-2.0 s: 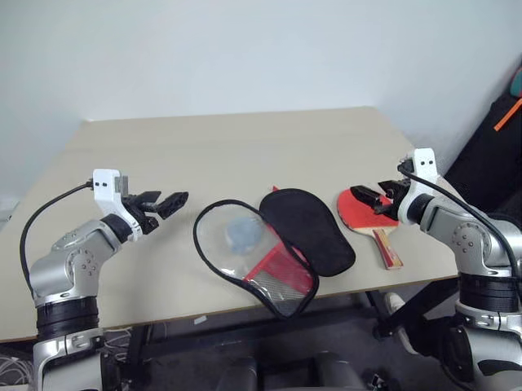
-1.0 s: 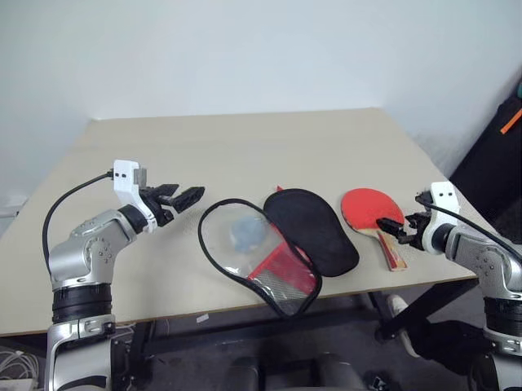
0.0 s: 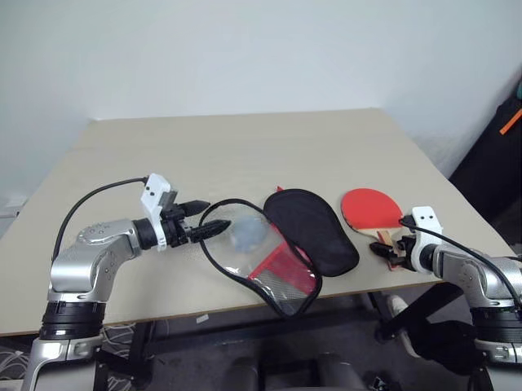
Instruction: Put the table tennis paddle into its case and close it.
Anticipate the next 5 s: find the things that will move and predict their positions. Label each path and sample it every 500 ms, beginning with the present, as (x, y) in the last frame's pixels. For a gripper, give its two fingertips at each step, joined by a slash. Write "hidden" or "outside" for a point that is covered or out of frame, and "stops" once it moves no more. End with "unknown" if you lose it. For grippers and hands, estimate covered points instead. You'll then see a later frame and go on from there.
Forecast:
red table tennis paddle: (374, 222) (377, 216) (356, 201) (312, 202) (304, 220) stops
red and black paddle case: (277, 247) (277, 247) (277, 247) (277, 247) (278, 246) (278, 246) (279, 245) (288, 240) (307, 231) (312, 232) (313, 233)
left gripper: (232, 222)/(210, 204) (232, 221)/(212, 203) (232, 217)/(213, 200) (232, 215)/(212, 198) (233, 217)/(213, 200) (230, 220)/(214, 206) (222, 225)/(214, 217) (233, 212)/(229, 207) (284, 210)/(279, 206) (309, 247)/(298, 240) (315, 272)/(300, 261)
right gripper: (369, 245)/(396, 241) (377, 236)/(392, 233) (359, 223)/(371, 220) (322, 227)/(334, 223) (315, 241)/(328, 235) (315, 233)/(331, 226) (318, 216)/(338, 210) (323, 202)/(347, 196) (353, 185)/(377, 174) (366, 187)/(387, 165) (347, 204)/(364, 179)

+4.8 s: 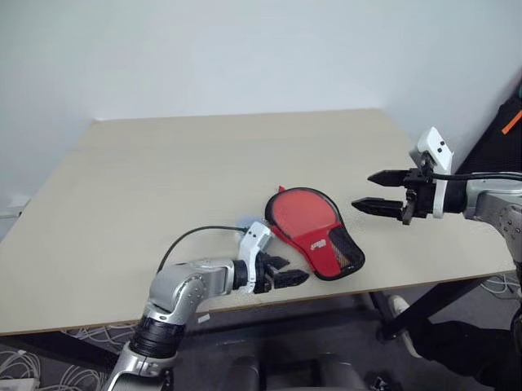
red table tennis paddle: (304, 222) (310, 222) (313, 223) (312, 224) (310, 225) (307, 235) (303, 252) stops
red and black paddle case: (312, 232) (316, 233) (319, 234) (317, 235) (316, 236) (310, 248) (303, 267) (303, 265) stops
blue plush zipper charm: (250, 232) (254, 232) (257, 231) (254, 232) (252, 233) (247, 235) (241, 239) stops
left gripper: (310, 275)/(290, 262) (323, 266)/(314, 260) (331, 259)/(328, 256) (323, 263)/(320, 260) (315, 266)/(312, 263) (301, 283)/(299, 280) (284, 306)/(281, 303) (278, 277)/(271, 271) (269, 241)/(258, 233) (255, 210)/(241, 199) (242, 213)/(228, 203)
right gripper: (351, 204)/(367, 178) (342, 205)/(359, 181) (336, 205)/(354, 182) (333, 204)/(352, 182) (330, 204)/(350, 182) (324, 207)/(343, 185) (317, 211)/(335, 190) (308, 213)/(326, 194) (298, 217)/(319, 199) (286, 223)/(308, 207) (274, 231)/(297, 215)

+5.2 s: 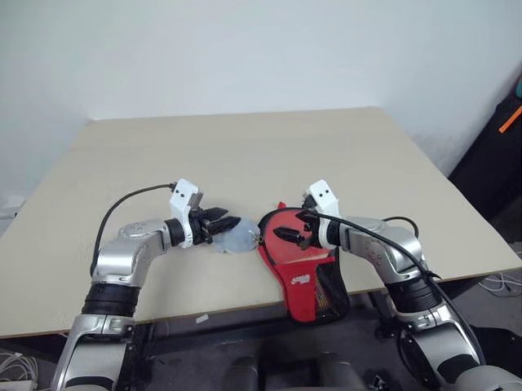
red table tennis paddle: (300, 248) (300, 248) (300, 248) (300, 248) (300, 248) (297, 249) (293, 250) (288, 250) stops
red and black paddle case: (303, 261) (303, 261) (303, 261) (303, 261) (303, 261) (300, 262) (297, 263) (290, 262) stops
blue plush zipper charm: (238, 235) (240, 238) (242, 242) (242, 242) (241, 242) (232, 236) (223, 229) (220, 216) (237, 202) (248, 192) (259, 187)
left gripper: (241, 219)/(228, 210) (245, 226)/(233, 220) (249, 235)/(237, 227) (249, 235)/(237, 227) (245, 233)/(239, 231) (236, 226)/(230, 223) (227, 220)/(221, 216) (225, 206)/(220, 203) (243, 193)/(238, 190) (254, 183)/(249, 180) (267, 179)/(262, 176)
right gripper: (272, 231)/(295, 215) (272, 235)/(295, 219) (278, 235)/(291, 226) (286, 229)/(291, 226) (285, 228)/(290, 225) (280, 230)/(285, 227) (275, 233)/(280, 229) (271, 235)/(276, 232) stops

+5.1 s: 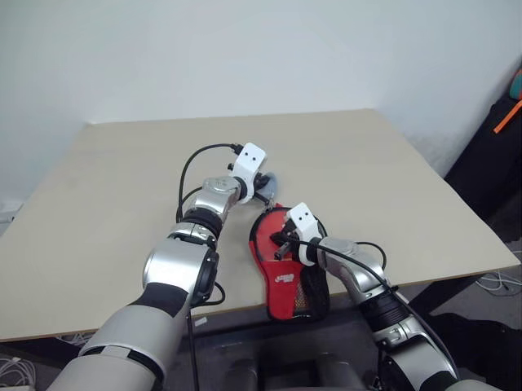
blue plush zipper charm: (261, 187) (281, 189) (287, 198) (283, 195) (277, 189) (276, 188) (273, 188) (268, 189) stops
left gripper: (270, 178)/(265, 176) (290, 183)/(285, 179) (294, 195)/(289, 191) (286, 197)/(281, 190) (275, 193)/(268, 183) (287, 205)/(281, 201) (286, 225)/(282, 222) (280, 234)/(276, 231) (274, 238)/(268, 233) (268, 248)/(259, 243) (268, 277)/(264, 274)
right gripper: (270, 236)/(275, 233) (270, 236)/(275, 233) (269, 237)/(273, 234) (271, 239)/(279, 233) (275, 243)/(288, 232) (290, 198)/(312, 182) (289, 175)/(313, 164) (271, 177)/(293, 170) (265, 188)/(286, 181) (273, 199)/(295, 191) (289, 208)/(312, 199)

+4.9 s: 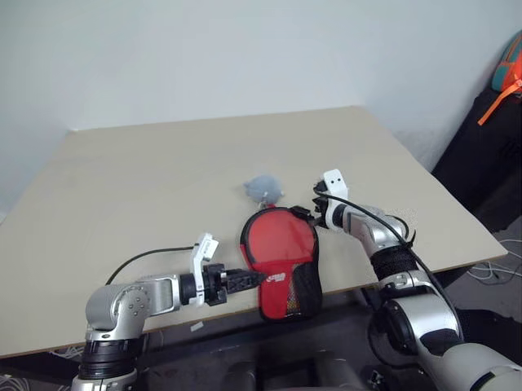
red table tennis paddle: (282, 251) (287, 251) (294, 248) (295, 249) (294, 257) (291, 266) (285, 266) stops
red and black paddle case: (283, 261) (288, 261) (296, 260) (297, 260) (297, 268) (295, 278) (290, 277) stops
blue plush zipper charm: (263, 189) (270, 189) (277, 190) (277, 190) (275, 193) (268, 197) (262, 198) stops
left gripper: (267, 278)/(263, 275) (272, 275)/(268, 271) (282, 267)/(279, 265) (279, 269)/(276, 268) (278, 281)/(276, 279) (269, 294)/(266, 292) (243, 295)/(238, 293) (268, 231)/(263, 227) (292, 260)/(288, 257) (292, 257)/(288, 254) (292, 254)/(288, 251)
right gripper: (290, 209)/(312, 200) (286, 204)/(310, 196) (281, 207)/(305, 198) (278, 208)/(302, 199) (275, 207)/(299, 199) (271, 208)/(295, 199) (270, 208)/(294, 199) (275, 193)/(299, 185) (265, 176)/(290, 168) (262, 184)/(282, 177) (258, 193)/(275, 186)

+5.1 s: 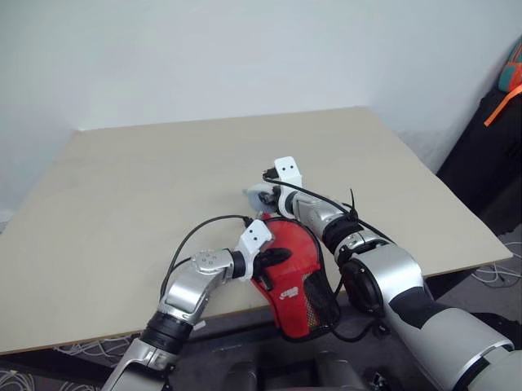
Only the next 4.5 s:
red table tennis paddle: (285, 266) (286, 266) (287, 266) (290, 266) (294, 266) (298, 267) (303, 267) stops
red and black paddle case: (290, 277) (291, 277) (292, 277) (294, 277) (298, 277) (302, 278) stops
blue plush zipper charm: (262, 198) (276, 193) (293, 187) (318, 197) (338, 226) (352, 263) (366, 299) (352, 322) (328, 337) (308, 345)
left gripper: (292, 253)/(288, 250) (294, 252)/(290, 248) (296, 250)/(292, 246) (299, 252)/(295, 248) (302, 254)/(298, 251) (305, 256)/(301, 253) (308, 258)/(304, 254) (296, 253)/(289, 243) (282, 246)/(271, 230) (266, 213)/(244, 197)
right gripper: (258, 195)/(273, 188) (273, 191)/(281, 186) (289, 183)/(296, 178) (319, 191)/(323, 187) (344, 224)/(348, 218) (362, 268)/(365, 258) (381, 311)/(383, 299) (373, 290)/(379, 272) (357, 250)/(367, 227) (346, 226)/(360, 202)

